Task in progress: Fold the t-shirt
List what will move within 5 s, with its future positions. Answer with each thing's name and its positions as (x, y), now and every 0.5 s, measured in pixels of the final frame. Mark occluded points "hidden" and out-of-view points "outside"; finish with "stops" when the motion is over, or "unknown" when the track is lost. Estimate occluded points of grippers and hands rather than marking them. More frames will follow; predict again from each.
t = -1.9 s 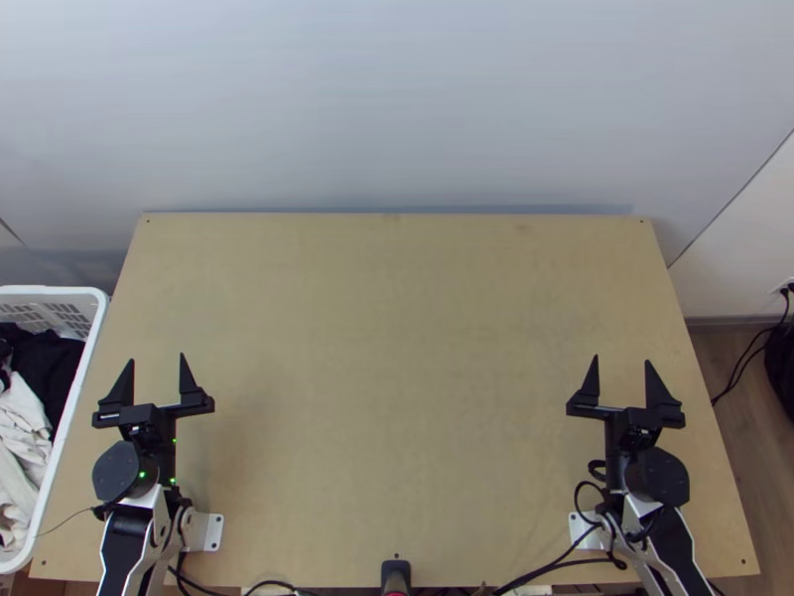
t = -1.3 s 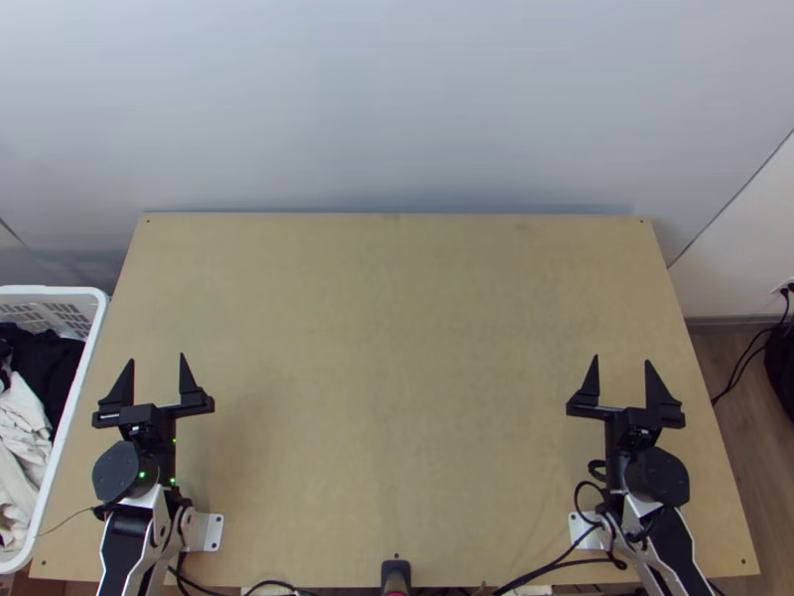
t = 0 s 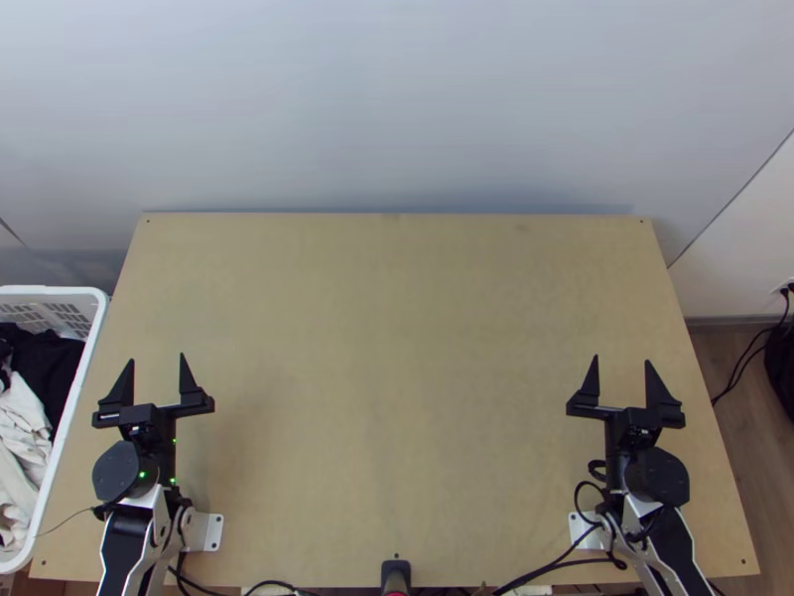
robot's left gripper: (166, 367) (166, 367) (172, 367) (163, 367) (115, 339) (21, 311) outside outside outside outside outside
robot's right gripper: (620, 366) (620, 366) (619, 366) (619, 367) (641, 354) (657, 319) (642, 291) (633, 274) (637, 274) (639, 281) (644, 284)

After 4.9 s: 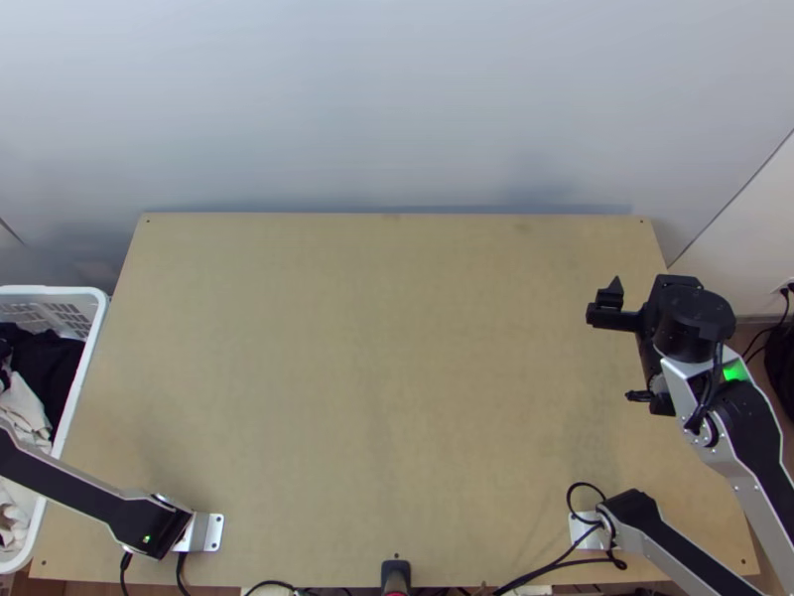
black t-shirt: (5, 363) (5, 363) (4, 360) (11, 345) (87, 315) (200, 310) (235, 324) (249, 340) (264, 357) stops
robot's left gripper: outside outside outside outside (26, 185) (228, 207) (390, 256) (469, 312) (454, 306) (346, 265) (284, 289)
robot's right gripper: (643, 283) (644, 289) (650, 286) (663, 280) (673, 281) (669, 292) (657, 307) (646, 314) (611, 310) (525, 310) (463, 359)

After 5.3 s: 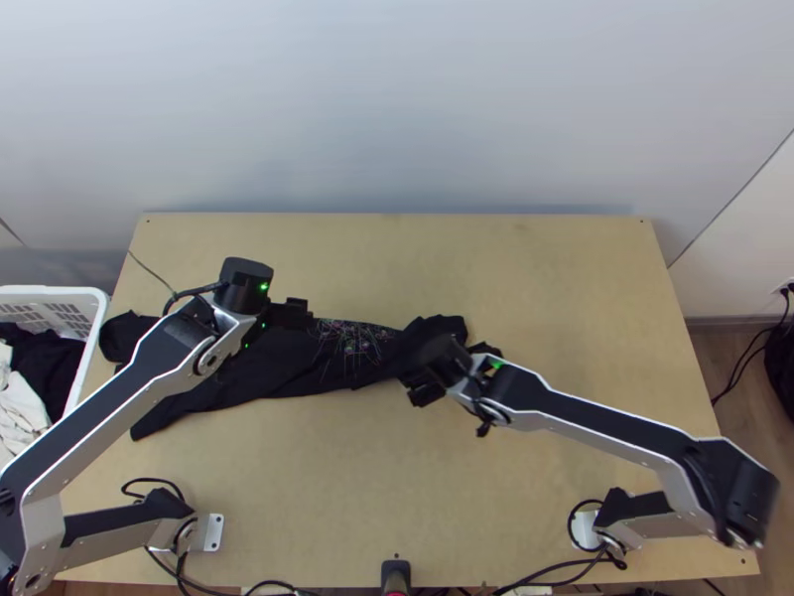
black t-shirt: (267, 360) (267, 360) (269, 359) (304, 349) (348, 337) (367, 333) (368, 334) (368, 336) (368, 337) (371, 334) (382, 316)
robot's left gripper: (276, 300) (273, 307) (274, 310) (273, 303) (277, 332) (295, 398) (287, 417) (283, 417) (280, 426) (282, 427) (279, 362)
robot's right gripper: (439, 366) (419, 376) (425, 365) (463, 305) (519, 269) (531, 271) (535, 278) (533, 285) (535, 287) (538, 290) (545, 284)

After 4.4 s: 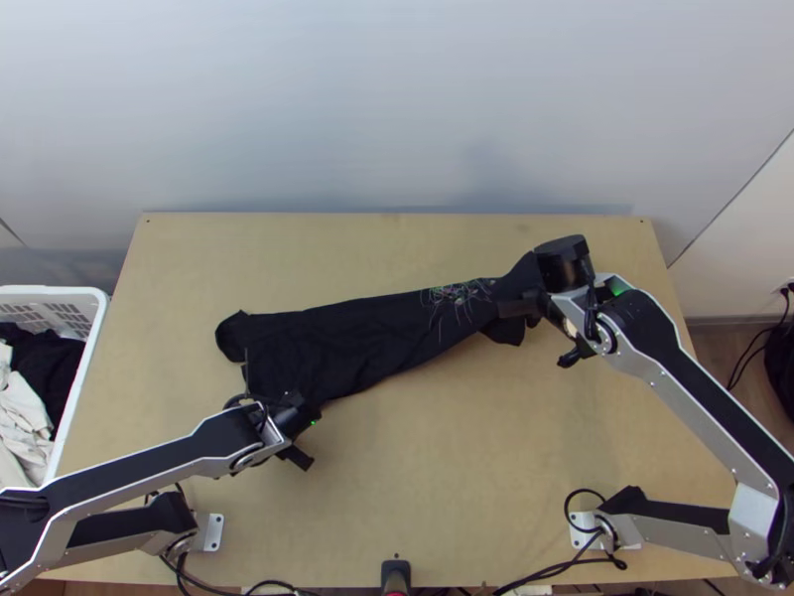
black t-shirt: (368, 338) (380, 320) (391, 302) (363, 291) (356, 341) (358, 390) (383, 400) (391, 388) (392, 367) (391, 350) (392, 344)
robot's left gripper: (282, 429) (285, 385) (205, 247) (47, 148) outside (37, 352) (153, 331) (189, 313) (204, 294) (216, 273) (224, 259)
robot's right gripper: (538, 289) (542, 288) (572, 258) (648, 213) (727, 263) (699, 328) (616, 331) (588, 302) (568, 270) (556, 255) (553, 241)

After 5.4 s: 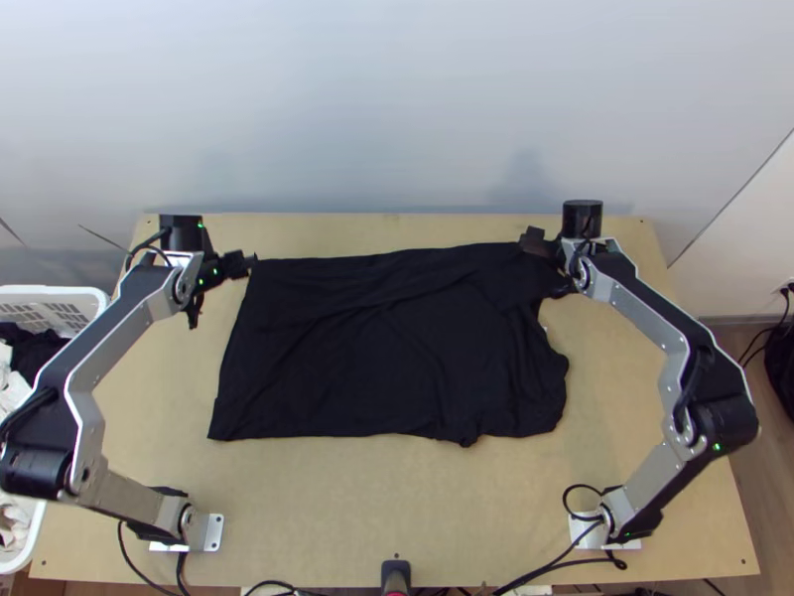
black t-shirt: (393, 344) (393, 344) (393, 344) (393, 344) (393, 344) (393, 344) (393, 344) (391, 336) (387, 321) (379, 294) (372, 286)
robot's left gripper: (229, 264) (254, 321) (259, 326) (262, 319) (262, 314) (261, 313) (261, 313) (246, 269) (231, 198) (219, 149) (214, 146)
robot's right gripper: (555, 240) (556, 259) (555, 267) (542, 270) (508, 297) (496, 305) (500, 289) (516, 247) (517, 200) (516, 164) (522, 151)

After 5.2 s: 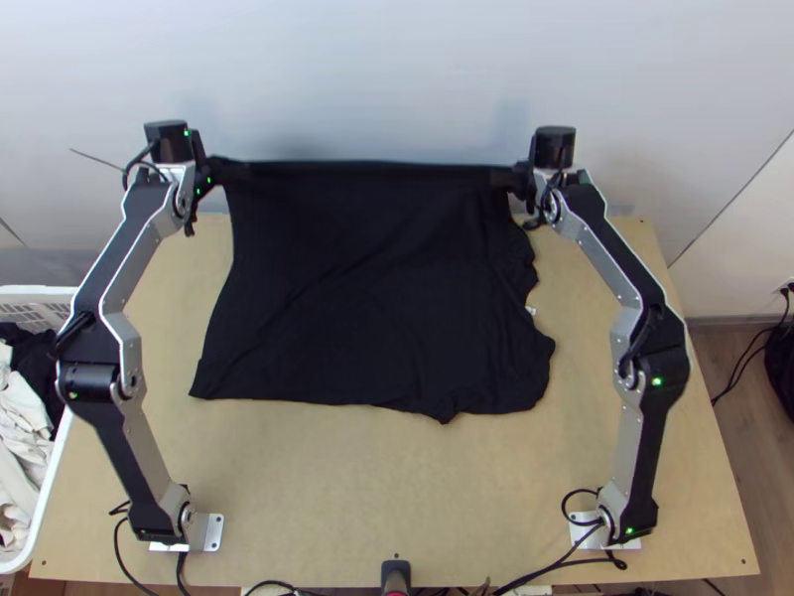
black t-shirt: (371, 289) (375, 315) (376, 322) stops
robot's left gripper: (216, 162) (223, 212) (229, 270) (228, 301) (213, 309) (215, 322) (223, 334) (213, 370) (200, 380) (201, 387) (201, 373)
robot's right gripper: (527, 166) (520, 226) (510, 275) (510, 304) (504, 315) (494, 324) (509, 306) (539, 307) (554, 326) (548, 340) (534, 379)

